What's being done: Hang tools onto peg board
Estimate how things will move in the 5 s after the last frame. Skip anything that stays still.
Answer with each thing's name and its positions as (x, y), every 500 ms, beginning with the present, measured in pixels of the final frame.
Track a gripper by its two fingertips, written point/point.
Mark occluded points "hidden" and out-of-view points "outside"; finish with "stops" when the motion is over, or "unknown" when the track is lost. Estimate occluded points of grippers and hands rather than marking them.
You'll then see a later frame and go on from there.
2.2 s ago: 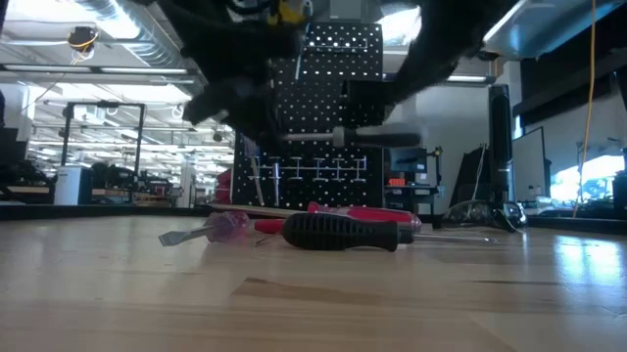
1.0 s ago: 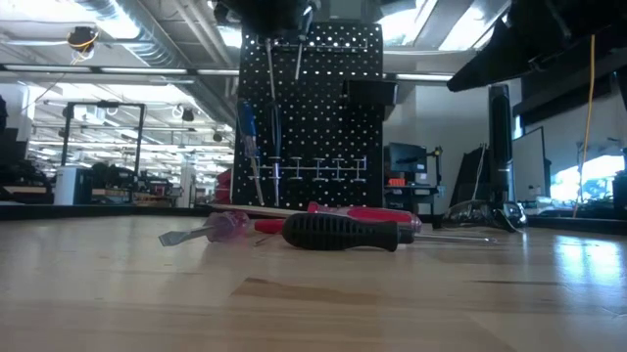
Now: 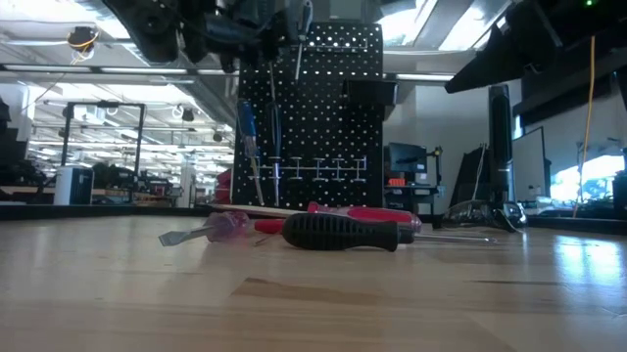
gray and black screwdriver: (288, 25) (287, 30) (285, 35) stops
red and clear handled screwdriver: (317, 215) (317, 215) (317, 215) (317, 215) (317, 215) (317, 215) (317, 215) (317, 215) (317, 215) (319, 208) (321, 198)
robot's left gripper: (286, 47)/(287, 46) (286, 56)/(287, 56) (284, 69)/(287, 68) (284, 70)/(293, 67) (278, 60)/(290, 58) (268, 40)/(280, 36) (248, 51)/(248, 40) (276, 139)/(268, 137) (266, 198)/(259, 202) (259, 217)/(254, 220) (260, 207)/(260, 207)
robot's right gripper: (447, 88)/(453, 87) (447, 93)/(452, 92) (446, 93)/(452, 92) (446, 93)/(452, 91) (447, 93)/(452, 92) (447, 94)/(452, 93) (445, 73)/(438, 80) (435, 73)/(429, 82) stops

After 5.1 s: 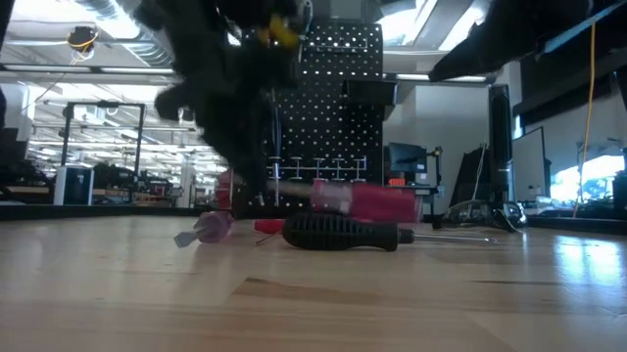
red and clear handled screwdriver: (321, 197) (312, 100) (302, 4) hidden hidden hidden hidden hidden (277, 5) (291, 9) (307, 24)
robot's left gripper: (265, 188)/(264, 188) (286, 46)/(286, 46) outside outside outside outside outside outside outside (270, 8)/outside (214, 80)/(212, 70)
robot's right gripper: (436, 71)/(431, 79) (455, 57)/(449, 68) (454, 80)/(450, 89) outside/(429, 12) outside outside outside outside outside outside outside

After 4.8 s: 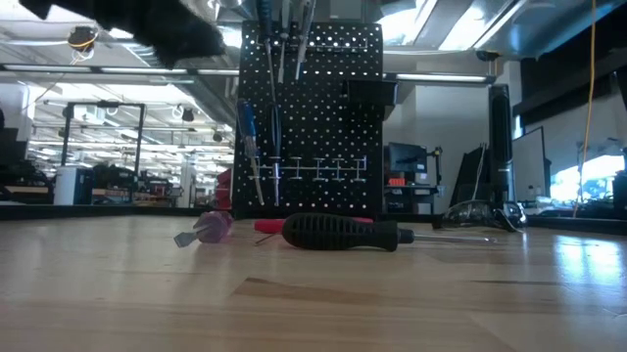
red and clear handled screwdriver: (310, 12) (303, 43) (296, 73) (293, 96) (296, 106) (297, 115) (297, 122) (298, 142) (298, 152) stops
robot's left gripper: (226, 50)/(224, 39) (218, 98)/(218, 90) (218, 99)/(217, 91) (219, 98)/(218, 90) (221, 94)/(221, 85) (221, 94)/(221, 85) (222, 92)/(222, 83) stops
robot's right gripper: outside (292, 4)/(303, 6) (282, 46)/(294, 46) (285, 61)/(296, 62) (290, 69)/(301, 70) (289, 80)/(300, 81) (289, 89)/(300, 90) (285, 95)/(299, 97) (282, 91)/(300, 92) (283, 55)/(302, 53) (300, 24)/(314, 28)

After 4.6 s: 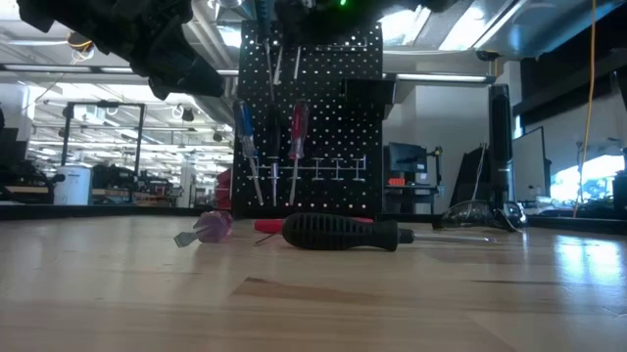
pink translucent flathead screwdriver: (205, 229) (205, 229) (205, 229) (205, 229) (201, 228) (197, 227) (197, 226) (194, 224) (190, 222) (190, 221) (230, 128)
thin red screwdriver: (312, 230) (312, 230) (312, 230) (312, 230) (312, 230) (312, 230) (310, 230) (304, 230) (294, 231) stops
robot's left gripper: (222, 92)/(222, 83) (219, 89)/(218, 79) (209, 146)/(210, 134) (181, 172)/(187, 150) (199, 225)/(208, 215) (204, 217)/(213, 211) (227, 203)/(237, 193) (236, 234)/(247, 229) (238, 234)/(243, 232) (238, 226)/(241, 224) (263, 132)/(265, 127)
robot's right gripper: (283, 45)/(302, 45) (308, 32)/(318, 40) (344, 85)/(339, 100) (349, 103)/(345, 113) (353, 107)/(348, 116) (355, 109)/(350, 118) (356, 113)/(351, 120) (356, 113)/(352, 120) (354, 114)/(351, 120) (357, 117)/(353, 122) (386, 110)/(381, 115)

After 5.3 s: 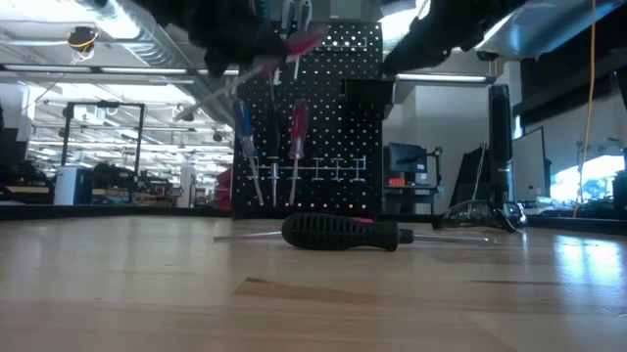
pink translucent flathead screwdriver: (255, 72) (274, 35) (284, 47) (283, 46) (295, 57) (307, 67) (318, 78) (320, 99) (320, 109) (320, 116) (320, 123)
robot's left gripper: (284, 63)/(286, 57) outside (319, 10)/(320, 3) (319, 10)/(319, 3) (317, 11)/(317, 4) (240, 57)/(237, 47) (213, 78)/(213, 72) stops
robot's right gripper: (387, 64)/(381, 75) outside/(367, 27) outside outside outside (325, 14)/(331, 19) (311, 44)/(320, 40) (311, 73)/(319, 69) (312, 85)/(320, 82) (314, 97)/(324, 95) (314, 97)/(323, 96)

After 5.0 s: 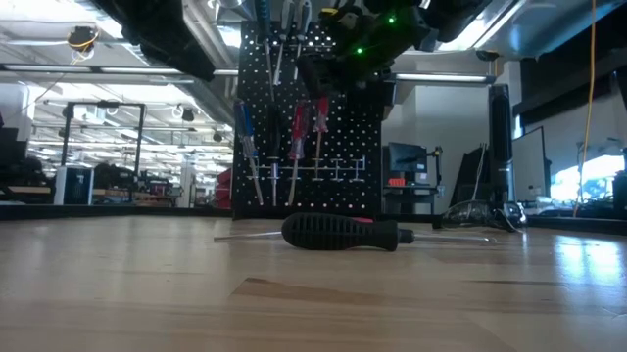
pink translucent flathead screwdriver: (320, 123) (319, 120) (318, 120) (318, 121) (318, 122) (318, 126) (317, 128) (318, 157) stops
robot's left gripper: (213, 78)/(214, 72) (216, 75)/(216, 68) (216, 75)/(216, 68) (216, 75)/(217, 68) (216, 75)/(217, 68) (216, 75)/(217, 68) (218, 72)/(219, 65) (218, 72)/(219, 65) (218, 72)/(219, 65) (225, 68)/(225, 60) (259, 100)/(258, 91)
robot's right gripper: (314, 97)/(323, 96) (310, 89)/(319, 88) (312, 97)/(321, 96) (311, 93)/(319, 92) (312, 95)/(321, 94) (312, 100)/(320, 99) (309, 104)/(319, 103) (302, 100)/(319, 98) (297, 74)/(313, 73) (320, 66)/(324, 71) (361, 116)/(362, 123)

